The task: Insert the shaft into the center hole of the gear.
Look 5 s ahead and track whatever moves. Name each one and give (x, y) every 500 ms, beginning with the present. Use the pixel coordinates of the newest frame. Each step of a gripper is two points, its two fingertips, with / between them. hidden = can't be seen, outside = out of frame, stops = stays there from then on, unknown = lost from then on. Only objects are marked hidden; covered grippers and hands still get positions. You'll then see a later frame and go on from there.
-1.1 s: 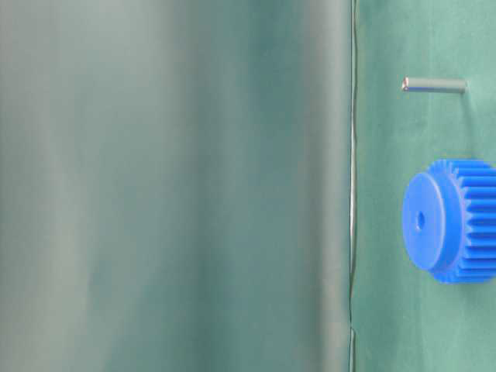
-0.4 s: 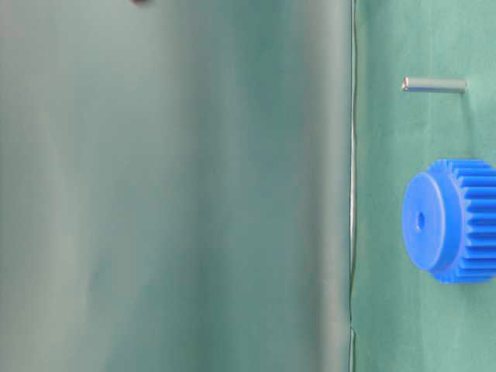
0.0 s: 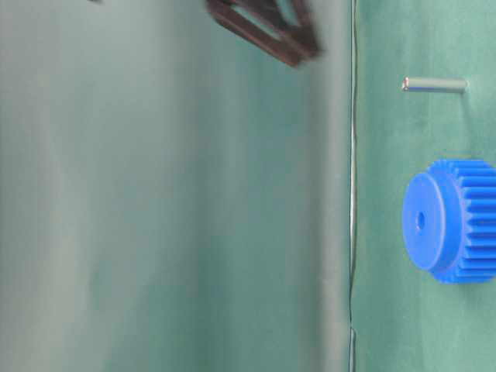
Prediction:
metal shaft: (435, 85) (435, 85) (435, 85) (387, 87) (338, 92) (341, 150) (366, 211) (391, 212) (390, 219) (390, 226) (380, 226)
black robot gripper: (318, 54)/(296, 64) (420, 83)/(388, 90) (421, 84)/(404, 91) (368, 85)/(356, 91) (319, 88)/(310, 95) (320, 148)/(313, 153) (345, 212)/(337, 215) (370, 216)/(360, 219) (370, 224)/(360, 225) (370, 231)/(360, 232) (358, 229)/(349, 232)

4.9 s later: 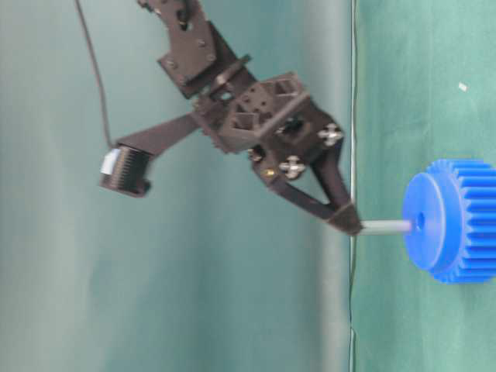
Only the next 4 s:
metal shaft: (381, 227) (373, 222) (394, 223) (425, 217) hidden hidden (439, 216) stops
black robot gripper: (359, 230)/(350, 232) (352, 225)/(344, 227) (373, 228)/(363, 230) (406, 219)/(395, 220) (423, 220)/(411, 221) (424, 221)/(401, 217) (310, 213)/(303, 214) (242, 179)/(237, 181) (184, 77)/(187, 71)

